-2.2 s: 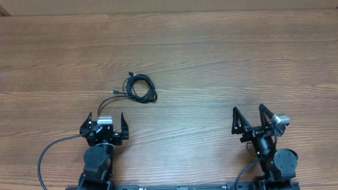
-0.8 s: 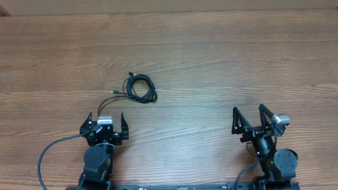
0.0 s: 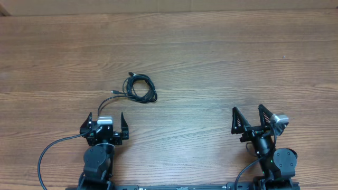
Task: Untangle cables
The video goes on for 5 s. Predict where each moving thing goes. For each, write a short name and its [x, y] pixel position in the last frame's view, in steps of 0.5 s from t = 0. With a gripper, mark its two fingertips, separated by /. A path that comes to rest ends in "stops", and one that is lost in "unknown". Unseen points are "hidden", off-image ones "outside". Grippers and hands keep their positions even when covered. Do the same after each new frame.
robot's left gripper: [93, 114]/[121, 114] [93, 114]/[121, 114] [97, 115]/[125, 116] [103, 96]/[134, 103] [127, 88]/[153, 97] [136, 90]/[159, 100] [127, 91]/[152, 91] [127, 98]/[150, 89] [121, 83]/[143, 75] [132, 84]/[133, 83] [132, 91]/[140, 89]
robot's right gripper: [236, 108]/[259, 106] [236, 108]/[259, 106] [236, 108]/[259, 106] [236, 108]/[259, 106] [236, 108]/[259, 106] [236, 108]/[259, 106] [236, 108]/[259, 106] [236, 108]/[259, 106] [236, 108]/[259, 106] [236, 108]/[259, 106] [223, 117]/[240, 111]

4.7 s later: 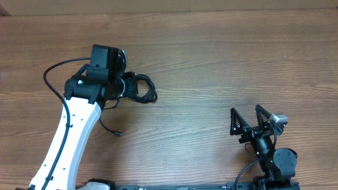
coiled black cable bundle: [137, 92] [137, 92] [137, 92] [137, 92] [137, 92] [137, 92] [141, 94] [153, 101] [158, 103] stops
robot's left gripper: [132, 86]/[134, 86] [130, 92]/[147, 88] [131, 90]/[153, 85] [127, 87]/[151, 83] [114, 72]/[139, 68] [117, 79]/[140, 76] [129, 86]/[142, 86] [147, 98]/[160, 98] [148, 83]/[163, 84] [151, 93]/[154, 94] [147, 101]/[154, 101]
robot's right gripper: [233, 109]/[255, 106] [221, 121]/[238, 118] [212, 103]/[227, 108] [196, 100]/[201, 104] [198, 92]/[210, 99] [196, 96]/[210, 104] [196, 100]/[211, 109] [196, 107]/[211, 117] [197, 107]/[213, 116] [207, 112]/[208, 112] [207, 113]/[210, 115]

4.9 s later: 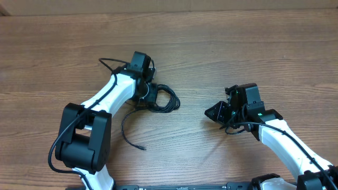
coiled black cable bundle: [158, 103] [159, 103] [159, 102] [160, 102] [159, 102] [160, 99] [160, 96] [161, 94] [161, 94] [163, 92] [170, 90]
robot's left gripper: [146, 98]/[156, 99] [152, 98]/[152, 98] [152, 98]/[153, 98] [152, 98]/[153, 98] [151, 100]/[151, 100] [153, 86]/[153, 86] [152, 88]/[153, 88] [152, 88]/[152, 88] [153, 88]/[153, 88] [153, 86]/[153, 86] [165, 84]/[165, 84]
robot's right gripper: [207, 113]/[210, 115] [200, 110]/[217, 118] [200, 110]/[217, 118] [200, 110]/[217, 118] [200, 110]/[217, 118] [200, 110]/[217, 118] [200, 110]/[217, 118] [200, 110]/[217, 118] [200, 110]/[217, 118] [200, 110]/[217, 118] [198, 101]/[215, 107]

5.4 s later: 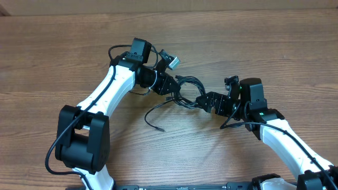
coiled black cable bundle: [184, 97] [190, 98] [196, 103] [195, 104] [194, 101] [193, 99] [192, 102] [192, 102] [188, 103] [181, 103] [177, 99]
robot's left gripper: [180, 89]/[180, 89] [187, 91]/[187, 91] [183, 93]/[183, 93] [172, 93]/[173, 93] [166, 84]/[170, 83] [186, 101]/[192, 106] [189, 100]/[197, 108] [189, 98]/[200, 111] [191, 107]/[196, 115] [189, 107]/[189, 107] [190, 102]/[190, 102]
robot's right gripper: [198, 100]/[214, 104] [200, 100]/[202, 100] [210, 109]/[210, 109] [206, 105]/[206, 105] [205, 101]/[205, 101] [203, 101]/[203, 101] [201, 102]/[201, 102] [200, 102]/[201, 102] [200, 102]/[200, 102] [198, 95]/[205, 108] [198, 99]/[204, 106]

